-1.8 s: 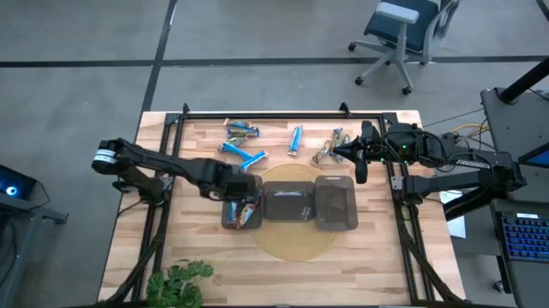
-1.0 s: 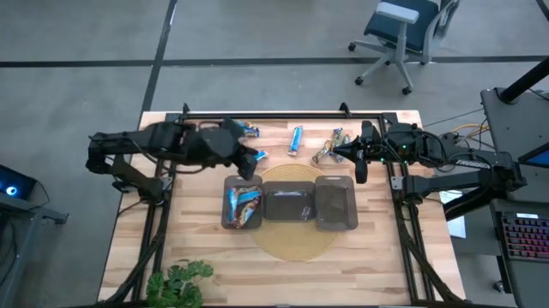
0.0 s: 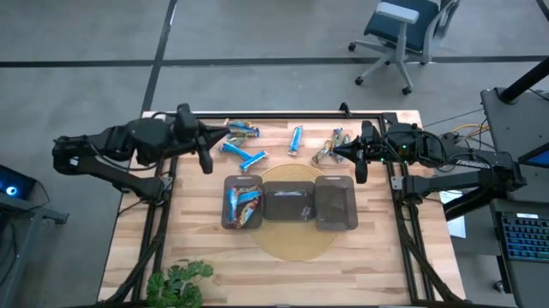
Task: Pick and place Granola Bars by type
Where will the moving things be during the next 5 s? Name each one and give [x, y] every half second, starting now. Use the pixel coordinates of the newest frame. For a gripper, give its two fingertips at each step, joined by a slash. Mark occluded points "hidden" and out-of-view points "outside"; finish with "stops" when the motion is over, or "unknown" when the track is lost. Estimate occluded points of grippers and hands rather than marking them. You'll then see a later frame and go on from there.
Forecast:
robot's left gripper: [229, 129]/[229, 129] [228, 146]/[228, 146] stops
robot's right gripper: [334, 149]/[334, 149] [334, 149]/[334, 149] [334, 147]/[334, 147] [340, 128]/[340, 128] [341, 114]/[344, 111] [328, 113]/[337, 107] [331, 106]/[342, 102] [327, 113]/[337, 112] [326, 117]/[337, 116] [333, 123]/[345, 122] [330, 134]/[342, 133]

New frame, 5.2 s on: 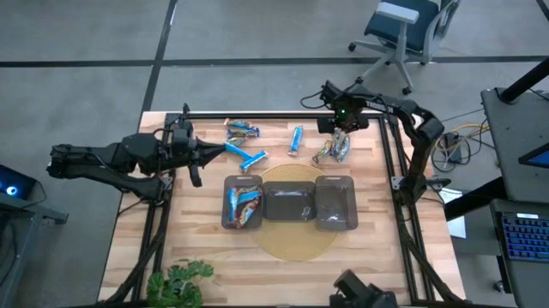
dark blue and brown granola bar: [335, 143] [335, 143] [335, 143] [335, 143] [335, 143] [335, 142] [334, 132] [332, 116] [338, 98] [352, 100] [352, 134]
robot's right gripper: [331, 134]/[343, 133] [332, 132]/[343, 132] [328, 133]/[339, 134] [330, 138]/[341, 138] [330, 140]/[340, 141] [333, 141]/[337, 141] [332, 138]/[334, 138] [325, 118]/[328, 117] [330, 90]/[332, 89] [347, 97]/[349, 96] [345, 131]/[347, 129]

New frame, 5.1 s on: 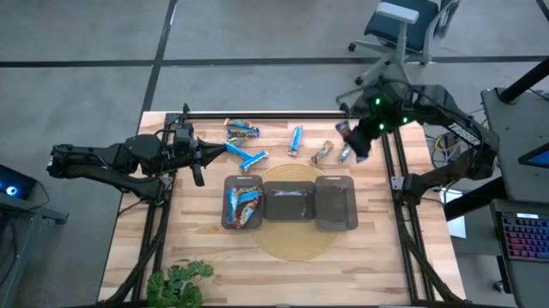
dark blue and brown granola bar: [352, 142] [347, 170] [342, 191] [337, 197] [328, 194] [307, 190] [292, 198] [286, 204] stops
robot's right gripper: [345, 139]/[346, 138] [342, 179]/[343, 177] [336, 191]/[338, 189] [334, 196]/[335, 194] [319, 192]/[320, 190] [301, 188]/[302, 186] [283, 202]/[283, 200] [282, 208]/[282, 206] stops

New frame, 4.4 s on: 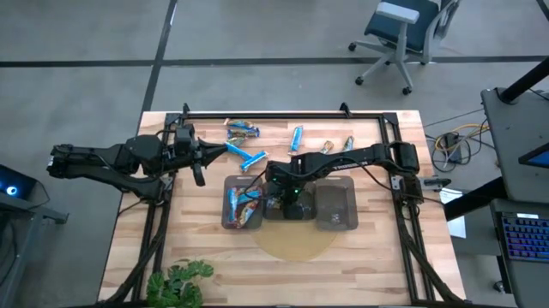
robot's left gripper: [228, 147]/[228, 147] [228, 147]/[228, 147] [228, 147]/[228, 147] [228, 147]/[228, 147] [228, 147]/[228, 147] [228, 147]/[228, 147] [228, 147]/[228, 147] [228, 146]/[228, 146] [227, 145]/[227, 145] [225, 142]/[225, 142] [206, 127]/[206, 127]
robot's right gripper: [280, 208]/[279, 206] [280, 208]/[279, 206] [280, 208]/[280, 205] [280, 209]/[279, 200] [280, 208]/[279, 199] [280, 204]/[279, 204] [277, 196]/[277, 196] [291, 165]/[291, 165] [338, 140]/[338, 140] [365, 136]/[365, 136] [367, 138]/[367, 138]

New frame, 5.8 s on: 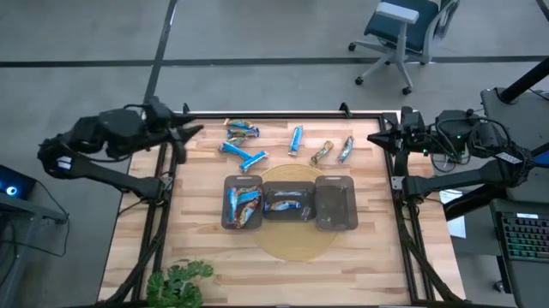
robot's left gripper: [207, 120]/[212, 128] [217, 111]/[222, 120] [223, 113]/[226, 122] [229, 116]/[232, 123] [232, 121]/[234, 129] [234, 129]/[235, 136] [233, 125]/[233, 133] [231, 121]/[231, 130] [233, 124]/[233, 132] [234, 131]/[234, 139] [234, 146]/[232, 153]

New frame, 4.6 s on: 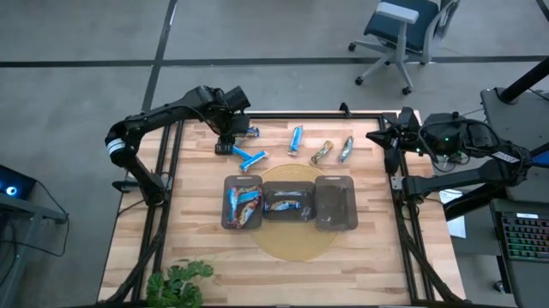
light blue granola bar: [236, 151] [236, 151] [236, 151] [236, 151] [236, 151] [236, 151] [237, 144] [254, 130] [274, 129] [287, 158] [288, 178]
robot's left gripper: [234, 135]/[233, 142] [236, 146]/[234, 153] [242, 150]/[240, 156] [240, 150]/[237, 156] [241, 149]/[238, 155] [238, 151]/[237, 154] [233, 147]/[233, 149] [255, 132]/[255, 133] [277, 134]/[277, 136] [289, 164]/[289, 165] [292, 186]/[292, 188]

